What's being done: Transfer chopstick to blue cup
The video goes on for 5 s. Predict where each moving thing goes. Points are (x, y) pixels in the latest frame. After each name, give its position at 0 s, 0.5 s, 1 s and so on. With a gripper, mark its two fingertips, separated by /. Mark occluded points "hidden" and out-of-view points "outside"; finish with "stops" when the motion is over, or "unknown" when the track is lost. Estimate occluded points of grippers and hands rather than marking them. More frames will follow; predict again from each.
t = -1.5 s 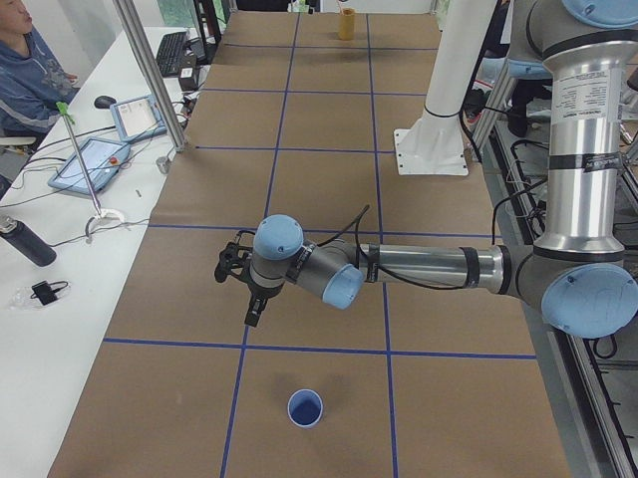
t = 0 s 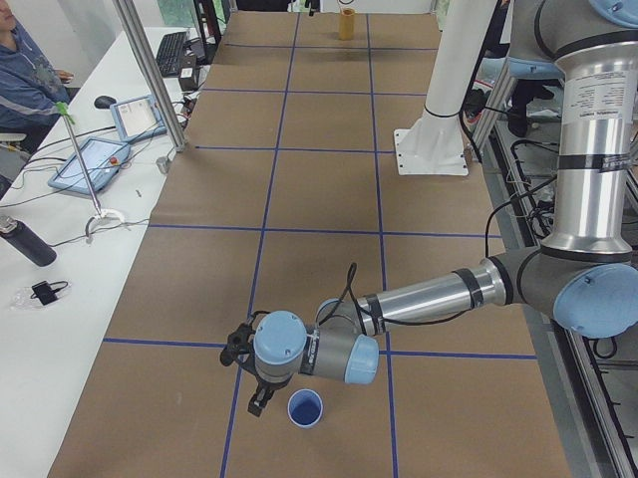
blue cup: (305, 408) (305, 408) hidden hidden hidden hidden hidden (270, 263) (275, 191) (280, 137) (287, 136)
robot's left gripper: (261, 405)/(281, 370) (279, 439)/(296, 399) (292, 452)/(303, 410) (298, 458)/(306, 416) (299, 453)/(306, 418) (298, 436)/(300, 420) (275, 369)/(275, 368) (262, 267)/(262, 265) (264, 171)/(264, 170) (279, 137)/(279, 136) (287, 137)/(287, 136)

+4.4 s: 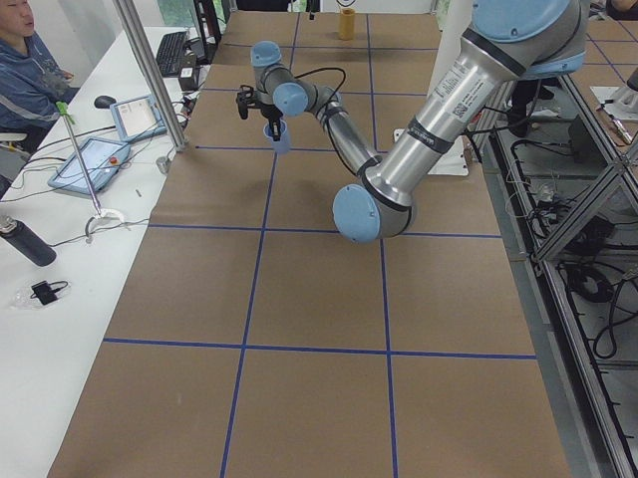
blue cup: (278, 137) (285, 136) (290, 137) (293, 139) (294, 140) (295, 140) (295, 139) (295, 139) (295, 139) (295, 139) hidden
robot's left gripper: (277, 142)/(277, 141) (285, 136)/(285, 135) (291, 138)/(291, 134) (292, 135)/(291, 119) (283, 155)/(284, 135) (277, 169)/(280, 150) (278, 173)/(281, 154) stops
robot's right gripper: (312, 21)/(308, 14) (312, 22)/(308, 15) (312, 22)/(308, 15) (311, 21)/(308, 14) (312, 7)/(312, 1) outside (333, 3)/outside (334, 4)/(334, 1) outside outside outside

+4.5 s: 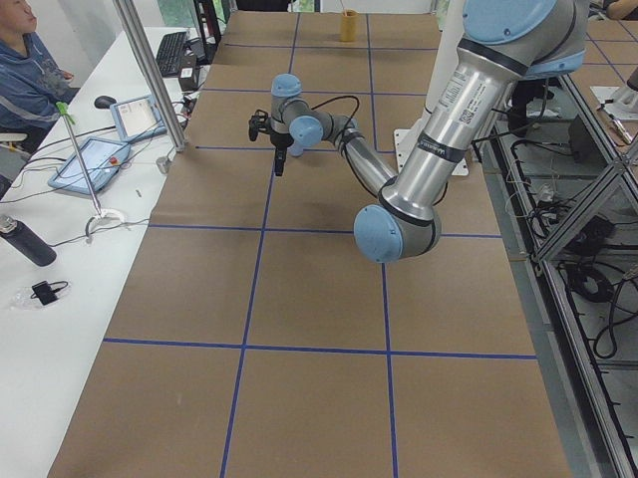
pink chopstick: hidden hidden hidden (304, 9) (297, 35) (289, 69) (281, 103) (284, 115) (286, 127) (288, 135) (288, 135)
robot's left gripper: (279, 176)/(281, 157) (278, 177)/(281, 158) (273, 188)/(277, 169) (264, 207)/(270, 187) (255, 232)/(265, 211) (255, 238)/(266, 217) stops
robot's right gripper: outside outside outside outside (279, 30)/(280, 29) (270, 69)/(271, 68) (267, 83)/(268, 83) (268, 85)/(269, 85) (270, 89)/(272, 87) (273, 81)/(281, 75) (276, 52)/(279, 45)

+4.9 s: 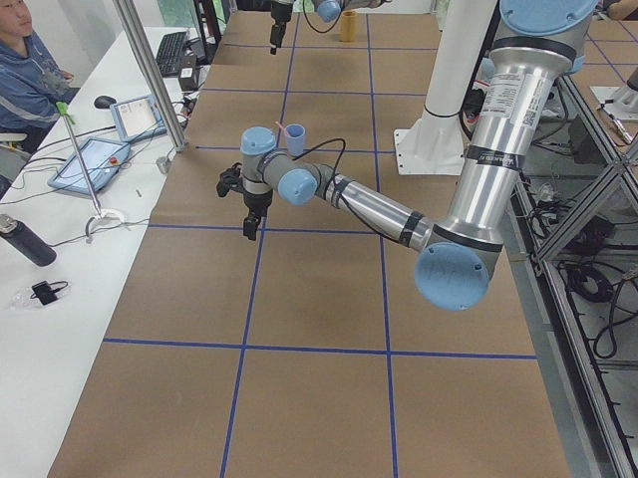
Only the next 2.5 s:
robot's left gripper: (252, 239)/(263, 217) (251, 240)/(261, 218) (250, 242)/(261, 221) (244, 259)/(259, 236) (245, 265)/(259, 241) (246, 269)/(259, 244)
robot's right gripper: (274, 55)/(279, 49) (289, 37)/(288, 28) (297, 24)/(295, 17) stops

